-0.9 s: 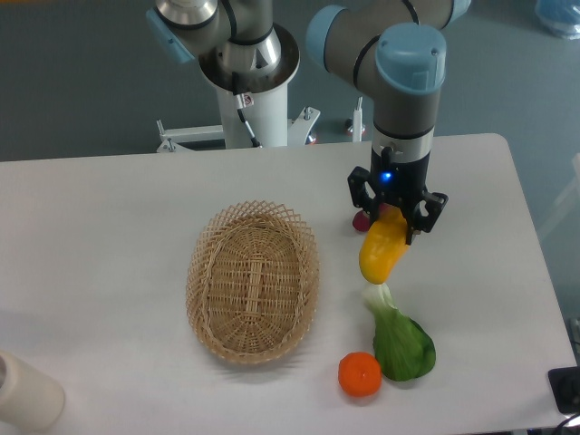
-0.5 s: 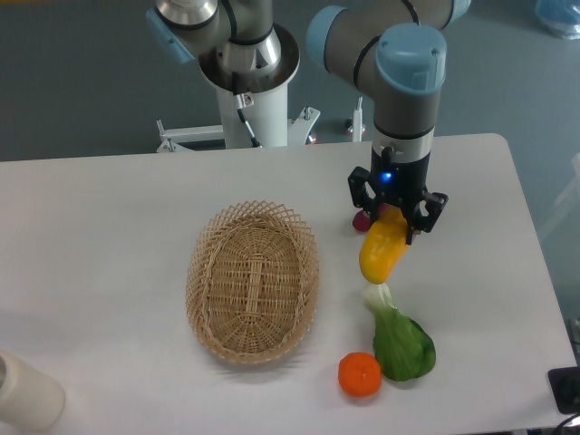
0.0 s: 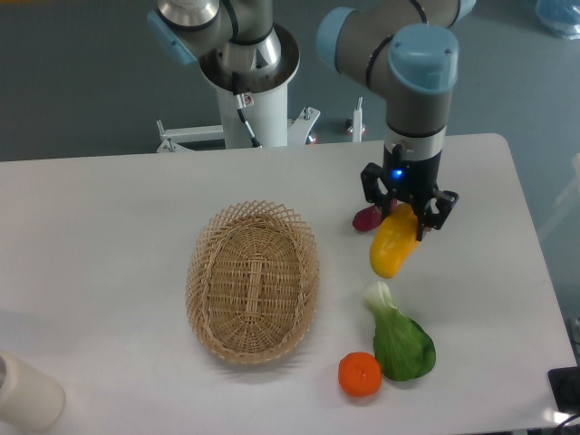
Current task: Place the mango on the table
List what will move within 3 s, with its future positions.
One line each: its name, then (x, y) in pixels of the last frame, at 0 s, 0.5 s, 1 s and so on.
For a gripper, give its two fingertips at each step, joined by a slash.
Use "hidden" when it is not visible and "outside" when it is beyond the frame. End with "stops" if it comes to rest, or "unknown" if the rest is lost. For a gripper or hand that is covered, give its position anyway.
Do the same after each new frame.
yellow mango: (395, 239) (413, 246) (405, 248) (398, 250) (392, 252) (395, 253) (397, 254)
gripper: (412, 236)/(390, 227) (438, 245)/(419, 233) (418, 244)/(402, 232) (412, 248)/(397, 236) (416, 254)/(390, 232) (424, 255)/(389, 226) (438, 257)/(401, 229)

